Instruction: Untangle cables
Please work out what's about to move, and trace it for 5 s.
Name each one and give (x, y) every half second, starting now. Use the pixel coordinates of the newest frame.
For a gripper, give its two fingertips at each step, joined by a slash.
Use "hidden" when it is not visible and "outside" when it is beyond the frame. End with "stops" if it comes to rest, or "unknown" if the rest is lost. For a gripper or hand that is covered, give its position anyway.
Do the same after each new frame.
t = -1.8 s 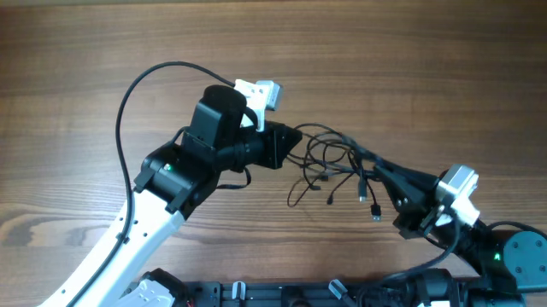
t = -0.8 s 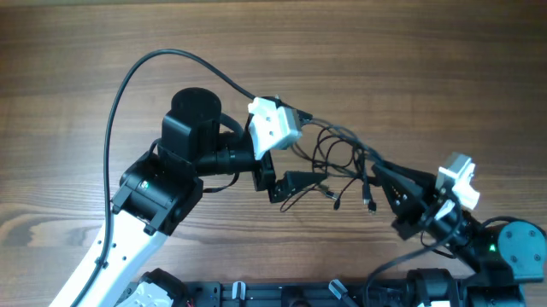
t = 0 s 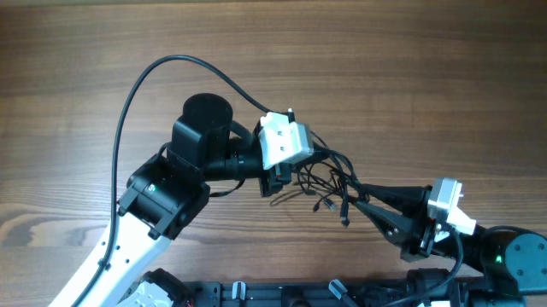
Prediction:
tangled black cables: (329, 177) (331, 173) (334, 162) (329, 169) (318, 180) (319, 178) (323, 164) (326, 172) (324, 177) (322, 184) (320, 195)
robot's left gripper: (327, 154)/(327, 154) (329, 142)/(329, 142) (340, 141)/(340, 141) (337, 125)/(337, 125) (348, 136)/(351, 196) (355, 152)/(356, 152) (354, 130)/(355, 131) (365, 156)/(365, 157) (367, 162)/(367, 163) (340, 94)/(346, 157) (354, 130)/(360, 168)
robot's right gripper: (356, 200)/(361, 188) (357, 183)/(390, 154) (368, 172)/(394, 152) (367, 160)/(368, 160) (362, 166)/(362, 166) (361, 169)/(361, 168) (349, 184)/(376, 150) (360, 169)/(366, 160) (363, 165)/(364, 164) (358, 174)/(359, 174) (353, 187)/(353, 186)

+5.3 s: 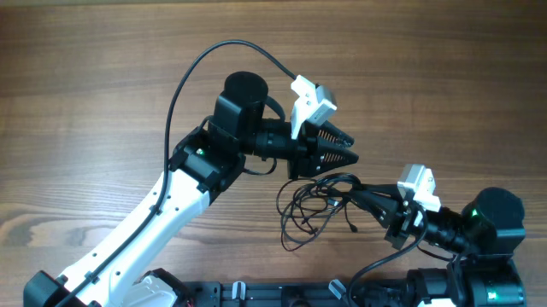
tangled black cables: (318, 203) (321, 215) (323, 207) (325, 200) (323, 201) (317, 200) (321, 186) (340, 164) (336, 167) (331, 170) (327, 174)
robot's left gripper: (353, 144)/(357, 159) (362, 166)/(363, 181) (301, 117)/(334, 141) (243, 88)/(286, 99) (236, 97)/(280, 106) (236, 97)/(280, 106) (235, 97)/(280, 105) (235, 97)/(280, 105) (236, 97)/(280, 105) (284, 125)/(316, 153) (308, 116)/(329, 163)
robot's right gripper: (352, 189)/(353, 187) (355, 183)/(359, 177) (364, 172)/(400, 165) (357, 164)/(382, 178) (344, 168)/(367, 178) (342, 174)/(343, 175) (354, 135)/(354, 134) (372, 138)/(373, 137) (361, 147)/(362, 147) (360, 143)/(360, 143) (353, 152)/(353, 152)

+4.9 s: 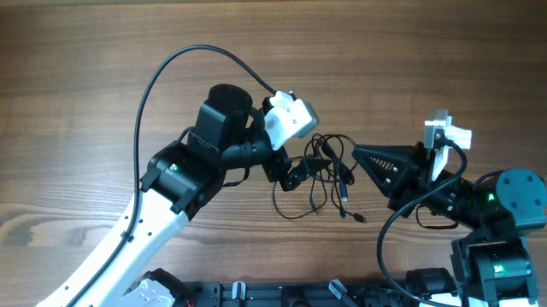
tangled black cables: (327, 173) (326, 182) (313, 167) (310, 157) (314, 164) (326, 174) (330, 165) (333, 152) (329, 151) (324, 134) (326, 140)
robot's left gripper: (305, 118)/(328, 162) (331, 153)/(334, 177) (327, 159)/(327, 159) (307, 141)/(307, 142) (314, 154)/(314, 155) (334, 175)/(334, 175) (324, 139)/(327, 148) (297, 124)/(314, 149) (299, 129)/(299, 129) (246, 112)/(246, 111) (236, 111)/(279, 103)
robot's right gripper: (354, 150)/(355, 150) (350, 162)/(350, 162) (350, 159)/(353, 154) (349, 155)/(370, 138) (349, 157)/(368, 132) (346, 166)/(360, 142) (360, 142)/(361, 141) (362, 136)/(362, 136) (357, 144)/(358, 143) (366, 127)/(366, 126) (371, 121)/(371, 121)

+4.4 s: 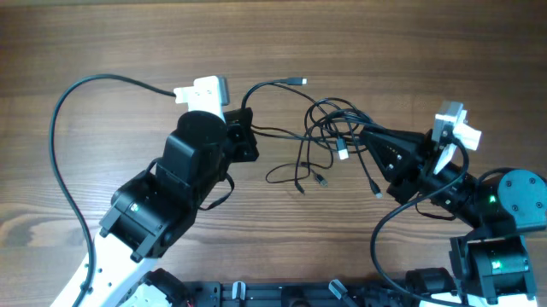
tangled black cables: (323, 133) (326, 138) (329, 144) (332, 149) (335, 154) (338, 159) (335, 153) (334, 153) (333, 154) (334, 160) (333, 166)
robot's left gripper: (247, 111)/(247, 111) (228, 118)/(269, 104) (292, 123)/(322, 160) (292, 121)/(314, 145) (283, 113)/(314, 136) (284, 114)/(320, 149) (285, 119)/(319, 155) (287, 113)/(320, 139) (230, 109)/(268, 104) (267, 113)/(307, 137) (290, 114)/(321, 148)
robot's right gripper: (363, 131)/(364, 130) (371, 121)/(371, 121) (367, 128)/(367, 127) (366, 130)/(366, 129) (366, 130)/(366, 129) (366, 129)/(366, 129) (368, 126)/(368, 126) (366, 131)/(366, 130) (366, 131)/(367, 130) (366, 131)/(367, 130) (364, 139)/(364, 138)

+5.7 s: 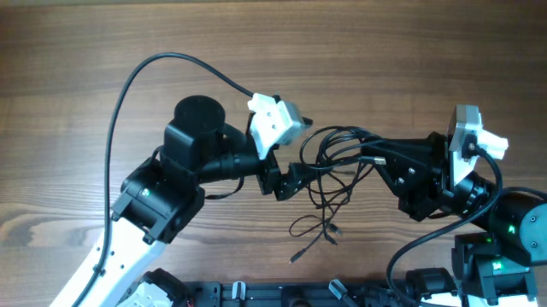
tangled black cables: (335, 175) (332, 175) (331, 175) (330, 175) (331, 177) (334, 179) (335, 175) (333, 172) (334, 166) (334, 162) (333, 162)
robot's left gripper: (314, 126)/(331, 167) (244, 101)/(268, 100) (286, 119)/(319, 159) (302, 103)/(332, 149) (221, 104)/(269, 97) (200, 109)/(249, 99) (280, 120)/(313, 170) (267, 108)/(308, 148) (259, 95)/(303, 131) (273, 91)/(316, 128) (269, 86)/(303, 100)
robot's right gripper: (364, 144)/(364, 143) (363, 145)/(364, 144) (365, 145)/(365, 144) (363, 153)/(363, 152) (363, 156)/(363, 155) (365, 151)/(365, 150) (366, 149)/(366, 148) (366, 139)/(366, 138) (365, 129)/(366, 128) stops

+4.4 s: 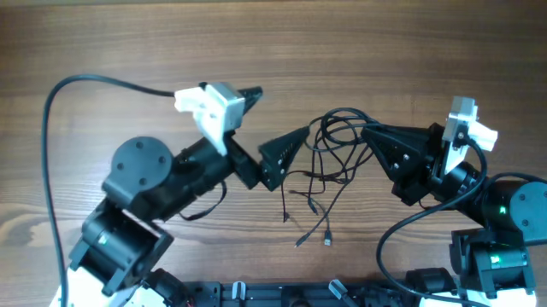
tangled black cables: (334, 162) (333, 162) (332, 162) (332, 162) (332, 162) (332, 163) (329, 162) (325, 158) (320, 155) (312, 153) (305, 152)
robot's left gripper: (263, 90)/(307, 128) (275, 86)/(312, 107) (211, 104)/(256, 88) (260, 95)/(302, 138) (238, 79)/(289, 120) (270, 83)/(312, 132) (280, 78)/(321, 111) (240, 90)/(276, 82) (190, 84)/(216, 60) (132, 84)/(140, 47) (121, 90)/(125, 45)
robot's right gripper: (364, 128)/(365, 128) (363, 130)/(364, 129) (362, 130)/(363, 130) (362, 131)/(362, 130) (362, 131)/(362, 130) (361, 132)/(361, 131) (355, 144)/(355, 143) stops

